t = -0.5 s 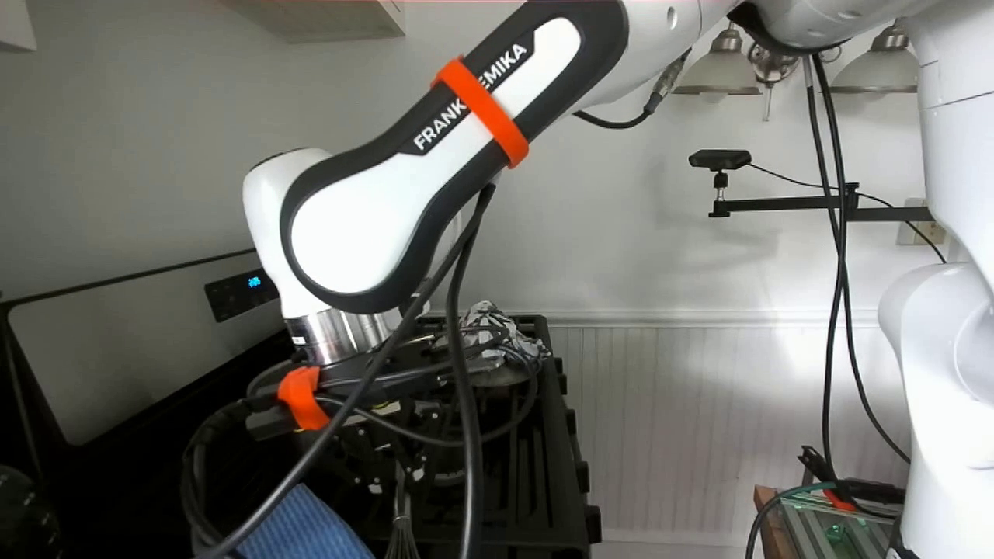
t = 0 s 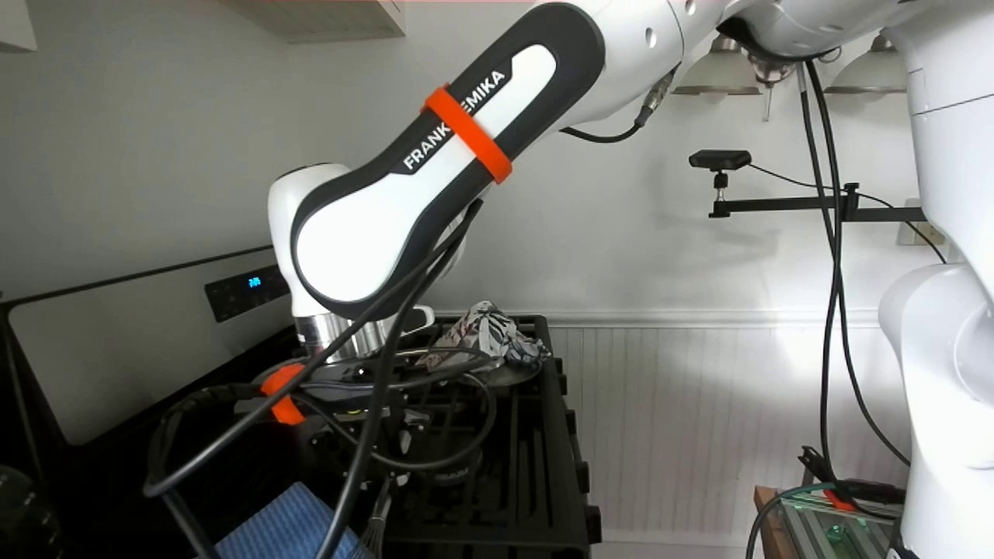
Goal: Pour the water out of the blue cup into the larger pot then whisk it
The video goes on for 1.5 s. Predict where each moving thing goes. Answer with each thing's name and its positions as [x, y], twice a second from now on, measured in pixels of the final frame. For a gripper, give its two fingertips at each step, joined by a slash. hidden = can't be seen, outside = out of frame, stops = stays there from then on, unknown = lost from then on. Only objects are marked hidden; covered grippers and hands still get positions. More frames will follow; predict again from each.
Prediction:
gripper: [400, 501]/[383, 502] [409, 491]/[359, 492] [409, 452]/[337, 452] [445, 372]/[370, 390]

